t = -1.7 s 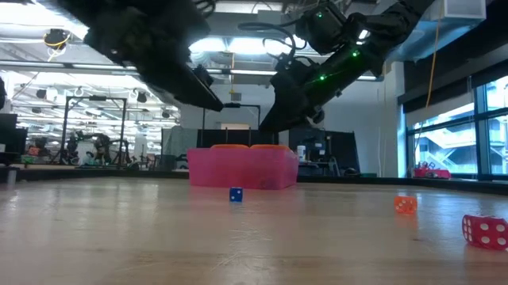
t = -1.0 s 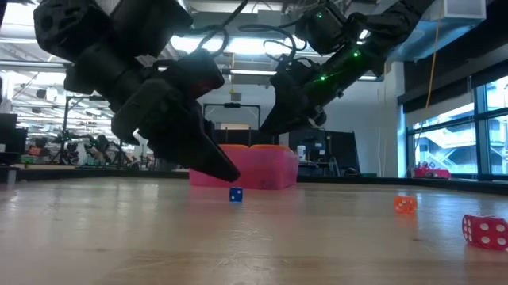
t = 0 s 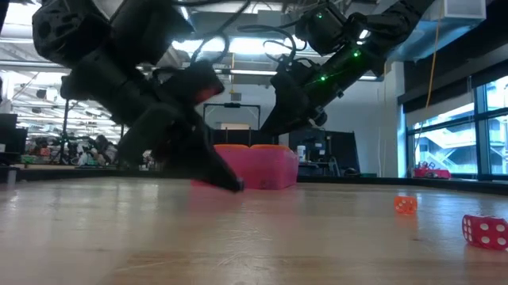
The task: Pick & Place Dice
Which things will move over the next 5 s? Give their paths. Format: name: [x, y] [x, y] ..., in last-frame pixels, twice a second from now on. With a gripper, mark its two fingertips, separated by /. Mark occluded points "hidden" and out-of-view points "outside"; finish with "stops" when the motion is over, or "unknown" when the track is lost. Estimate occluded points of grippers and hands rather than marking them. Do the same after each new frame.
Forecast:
orange die: [406, 205] [406, 205] [406, 205] [406, 205] [406, 205] [406, 205] [406, 205] [405, 205] [378, 189] [311, 149] [245, 110]
robot's left gripper: [231, 190]/[231, 191] [222, 128]/[222, 128] [221, 149]/[222, 149] [239, 150]/[240, 151] [244, 144]/[244, 146] [248, 120]/[249, 121] [248, 121]/[249, 122] [250, 119]/[250, 119] [248, 120]/[249, 120] [231, 99]/[232, 99] [214, 73]/[215, 73]
robot's right gripper: [262, 133]/[271, 135] [262, 133]/[271, 135] [260, 130]/[270, 133] [257, 125]/[266, 129] [252, 116]/[261, 121] [307, 96]/[302, 109] [394, 158]/[368, 170] [413, 204]/[382, 204] [396, 213]/[383, 211] [338, 198]/[334, 195] [238, 106]/[242, 106]

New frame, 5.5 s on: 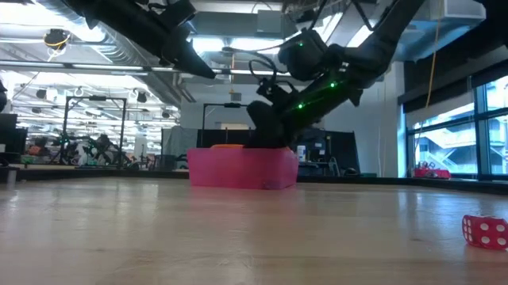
robot's left gripper: [213, 76]/[214, 76] [212, 77]/[213, 77] [215, 75]/[216, 74] [218, 72]/[218, 71] [217, 73]/[217, 72] [218, 63]/[218, 62] [222, 64]/[222, 62] [223, 71]/[223, 69] stops
robot's right gripper: [243, 152]/[248, 152] [243, 152]/[248, 152] [240, 150]/[245, 151] [236, 119]/[233, 125] [269, 95]/[261, 102] [348, 141]/[315, 148] [463, 188]/[399, 188] [496, 211]/[427, 209] outside/[445, 230] [506, 232]/[447, 225] [409, 216]/[397, 214]

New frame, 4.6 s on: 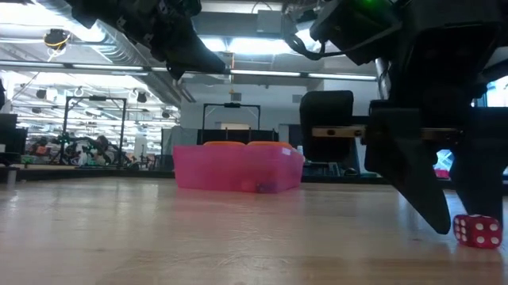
red die: [477, 231] hidden [475, 256] [484, 259] [484, 259] [484, 259] [484, 259] [448, 257] [439, 260] stops
robot's right gripper: [494, 233]/[446, 227] [362, 207]/[360, 207] [279, 183]/[272, 180] [314, 178]/[293, 175] [456, 199]/[362, 189] outside/[409, 234] outside/[394, 236] [466, 257]/[388, 235] [408, 229]/[347, 212] [407, 246]/[346, 230] [497, 272]/[361, 238]

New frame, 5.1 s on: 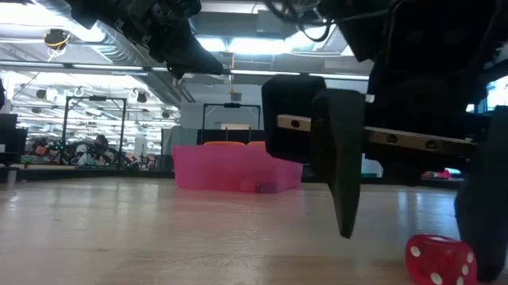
red die: [441, 262] [441, 262] [441, 262] [435, 261] [427, 261] [415, 259] [402, 257] [346, 238] hidden hidden hidden
robot's left gripper: [221, 72]/[221, 71] [221, 72]/[221, 71] [219, 75]/[219, 74] [217, 78]/[217, 77] [217, 78]/[217, 77] [217, 79]/[217, 77] [217, 79]/[217, 77] [216, 69]/[216, 68] [197, 60]/[197, 59] [194, 64]/[194, 63] [194, 64]/[194, 63]
robot's right gripper: [506, 280]/[361, 236] [501, 273]/[348, 223] outside/[329, 258] outside/[339, 278] outside/[331, 276] outside/[325, 274] outside/[336, 277] [309, 237]/[283, 230] [212, 113]/[206, 110] [227, 126]/[227, 124] [237, 141]/[234, 138]

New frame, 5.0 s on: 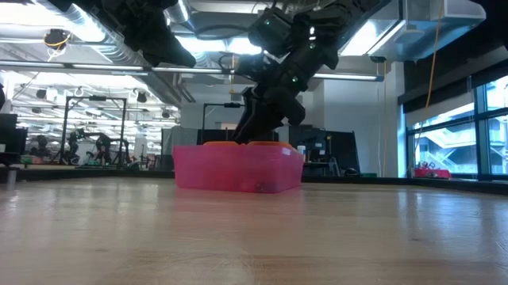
pink plastic bin: [238, 167] [238, 167] [239, 167] [245, 167] [245, 167] [248, 167] stops
robot's left gripper: [194, 64]/[194, 63] [194, 64]/[194, 63] [194, 64]/[194, 63] [190, 71]/[189, 70] [190, 71]/[189, 69] [190, 71]/[189, 70] [189, 71]/[189, 70] [189, 71]/[189, 70] [189, 71]/[189, 70] [190, 70]/[190, 69] [178, 22]/[177, 21]
robot's right gripper: [237, 141]/[234, 138] [235, 139]/[231, 136] [238, 141]/[236, 140] [257, 154]/[253, 143] [262, 152]/[258, 142] [267, 155]/[261, 144] [272, 153]/[262, 138] [267, 155]/[256, 141] [258, 137]/[248, 121] [294, 31]/[289, 33] outside

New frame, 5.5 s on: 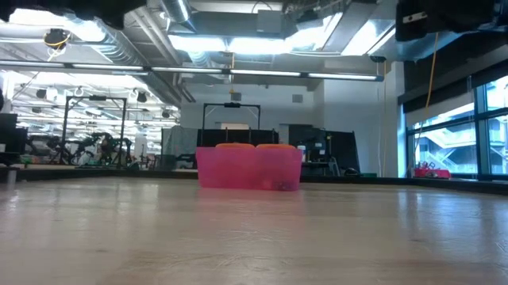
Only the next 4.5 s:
robot's left gripper: outside [118, 5]/[116, 4] [116, 34]/[114, 32] [116, 40]/[114, 39] [116, 40]/[113, 39] [116, 35]/[114, 33] [116, 40]/[113, 39] stops
robot's right gripper: outside outside [421, 0]/[418, 2] [399, 10]/[394, 13] [398, 19]/[373, 34] [419, 7]/[385, 25] [430, 22]/[402, 38] [421, 49]/[399, 61] [420, 59]/[398, 68] [420, 59]/[398, 68]

